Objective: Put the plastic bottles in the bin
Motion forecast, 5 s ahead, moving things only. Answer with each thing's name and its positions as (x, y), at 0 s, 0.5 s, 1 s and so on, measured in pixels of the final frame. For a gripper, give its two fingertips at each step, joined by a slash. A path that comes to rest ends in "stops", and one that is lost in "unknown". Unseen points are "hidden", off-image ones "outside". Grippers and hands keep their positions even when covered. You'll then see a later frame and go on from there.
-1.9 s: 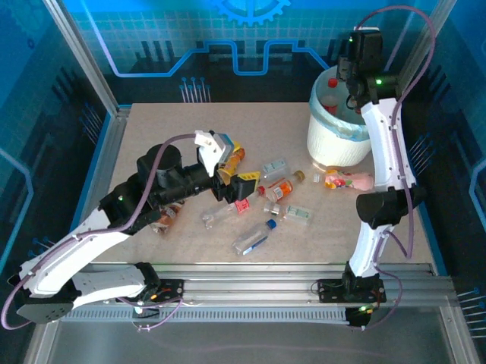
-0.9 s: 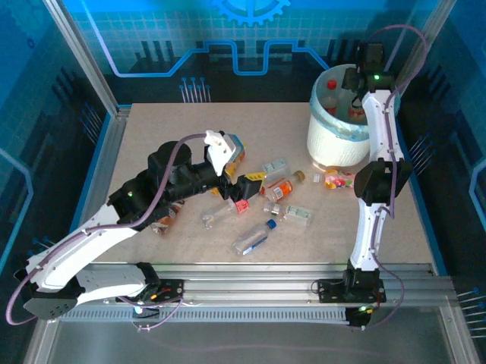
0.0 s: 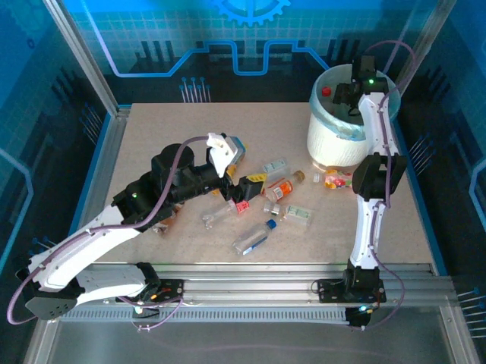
yellow-orange juice bottle: (229, 168) (229, 168) (229, 168) (229, 168) (229, 168) (229, 168) (223, 149) (231, 154) (238, 171) (241, 178) (274, 140)
robot's left gripper: (247, 148)/(265, 175) (234, 144)/(257, 166) (205, 157)/(230, 162) (210, 168)/(231, 171) (216, 172)/(235, 176) (216, 175)/(233, 180) (215, 165)/(229, 169) (220, 154)/(235, 166) (230, 182)/(238, 198) (236, 190)/(242, 206) (235, 176)/(247, 203)
robot's right gripper: (343, 96)/(365, 102) (361, 55)/(387, 66) (293, 121)/(320, 121) (268, 187)/(293, 182) (281, 196)/(307, 193) (284, 196)/(310, 193) (287, 196)/(313, 193) (268, 178)/(292, 173) (245, 175)/(264, 163) (234, 172)/(252, 160) (252, 156)/(267, 147)

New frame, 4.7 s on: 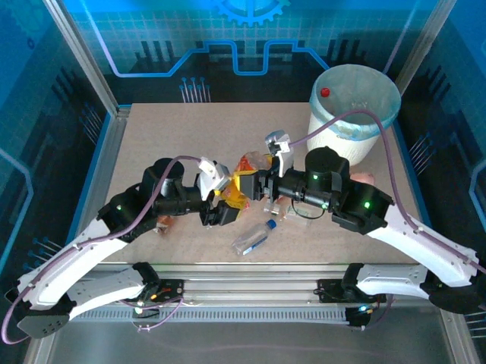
yellow-orange juice bottle: (242, 179) (295, 114) (344, 89) (341, 110) (343, 117) (348, 119) (353, 119) (355, 120) (357, 120) (359, 121) (361, 121)
clear cola bottle with red label: (232, 207) (232, 207) (232, 207) (232, 207) (232, 207) (232, 207) (232, 207) (232, 207) (233, 209) (231, 207) (226, 195)
clear bottle with red cap: (330, 112) hidden (330, 112) (328, 115) (326, 120) stops
robot's left gripper: (236, 187)/(244, 206) (232, 171)/(246, 197) (231, 165)/(247, 191) (238, 165)/(255, 190) (238, 164)/(255, 190) (236, 161)/(254, 187) (218, 176)/(238, 196) (215, 201)/(234, 215) (215, 211)/(232, 222) (219, 212)/(231, 220) (214, 201)/(226, 211)
robot's right gripper: (237, 170)/(250, 161) (289, 103)/(310, 98) (345, 59)/(366, 61) (336, 95)/(355, 96) (335, 107)/(356, 109) (344, 78)/(372, 83) (310, 118)/(339, 118) (285, 174)/(310, 172) (297, 177)/(323, 176) stops

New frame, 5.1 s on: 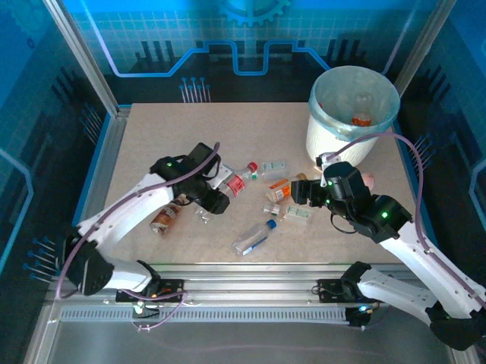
clear cola bottle with red label: (225, 192) (238, 182) (245, 181) (248, 182) (289, 129) (338, 82) (356, 98) (358, 112) (355, 116) (346, 117) (342, 118)
robot's left gripper: (214, 198)/(224, 207) (225, 192)/(232, 203) (235, 192)/(240, 204) (236, 194)/(242, 207) (230, 171)/(245, 200) (226, 164)/(244, 192) (234, 164)/(251, 191) (235, 165)/(253, 191) (235, 165)/(253, 191) (234, 165)/(253, 191) (226, 166)/(246, 191)
robot's right gripper: (297, 181)/(322, 181) (279, 174)/(299, 172) (270, 162)/(287, 159) (267, 150)/(273, 149) (290, 107)/(298, 106) (351, 47)/(362, 47) (370, 65)/(380, 65) (364, 95)/(373, 96) (360, 101)/(368, 102) (353, 91)/(369, 95) (340, 84)/(356, 88)

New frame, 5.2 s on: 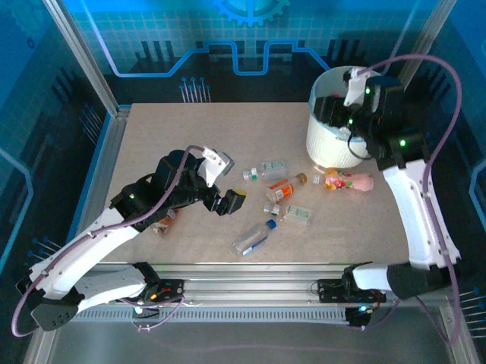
clear bottle with blue cap: (253, 237) (253, 237) (253, 238) (255, 238) (255, 229) (253, 204) (249, 203) (274, 172) (307, 134) (339, 96) hidden
robot's left gripper: (224, 170)/(244, 194) (238, 217)/(254, 239) (241, 236)/(255, 255) (242, 240)/(253, 254) (242, 228)/(252, 241) (241, 206)/(250, 218) (241, 203)/(249, 216) (239, 200)/(251, 219) (231, 180)/(251, 207) (230, 177)/(251, 203) (240, 179)/(261, 205)
robot's right gripper: (320, 99)/(337, 101) (309, 163)/(325, 164) (317, 176)/(332, 178) (315, 181)/(331, 184) (315, 182)/(330, 185) (295, 177)/(307, 178) (263, 177)/(275, 175) (262, 172)/(266, 172) (313, 87)/(321, 87) (354, 58)/(362, 58) (364, 84)/(371, 84)

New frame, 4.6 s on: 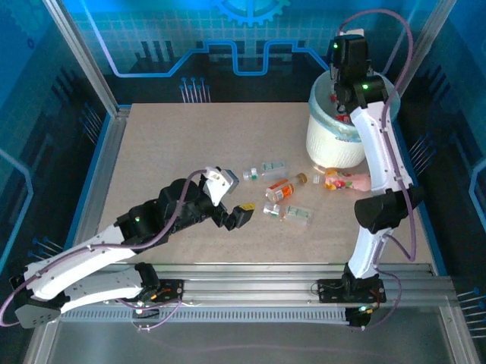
clear bottle with blue cap: (345, 89) hidden hidden (352, 119) stops
robot's left gripper: (232, 177)/(253, 204) (241, 179)/(261, 205) (239, 177)/(260, 202) (235, 176)/(257, 200) (231, 176)/(254, 198) (207, 184)/(234, 195) (222, 175)/(244, 181) (271, 206)/(275, 231) (286, 208)/(284, 231) (287, 210)/(286, 230) (291, 208)/(290, 229)
robot's right gripper: (355, 64)/(363, 64) (365, 93)/(372, 92) (361, 107)/(367, 106) (346, 98)/(360, 98) (338, 89)/(353, 90) (309, 109)/(326, 108) (293, 164)/(308, 163) (324, 171)/(341, 171) (337, 182)/(356, 181) (337, 186)/(356, 186) (337, 189)/(356, 188)

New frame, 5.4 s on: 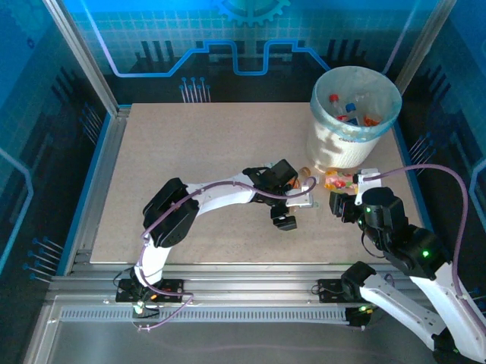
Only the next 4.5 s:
clear square bottle with pale green label: (296, 208) (296, 207) (298, 207) (299, 208) (296, 205) (286, 192) (278, 180) (276, 181) (281, 163) (320, 111)
robot's left gripper: (295, 203)/(295, 225) (297, 201)/(297, 223) (299, 194)/(302, 215) (299, 205)/(300, 225) (294, 208)/(296, 223) (278, 189)/(284, 205) (267, 183)/(275, 199) (266, 183)/(274, 200) (264, 176)/(278, 206) (249, 161)/(270, 190)
robot's right gripper: (336, 189)/(356, 189) (337, 188)/(356, 187) (338, 188)/(358, 188) (338, 189)/(358, 189) (342, 191)/(362, 191) (329, 187)/(348, 187) (291, 174)/(308, 176) (281, 174)/(295, 177) (285, 171)/(297, 173) (334, 74)/(355, 76)

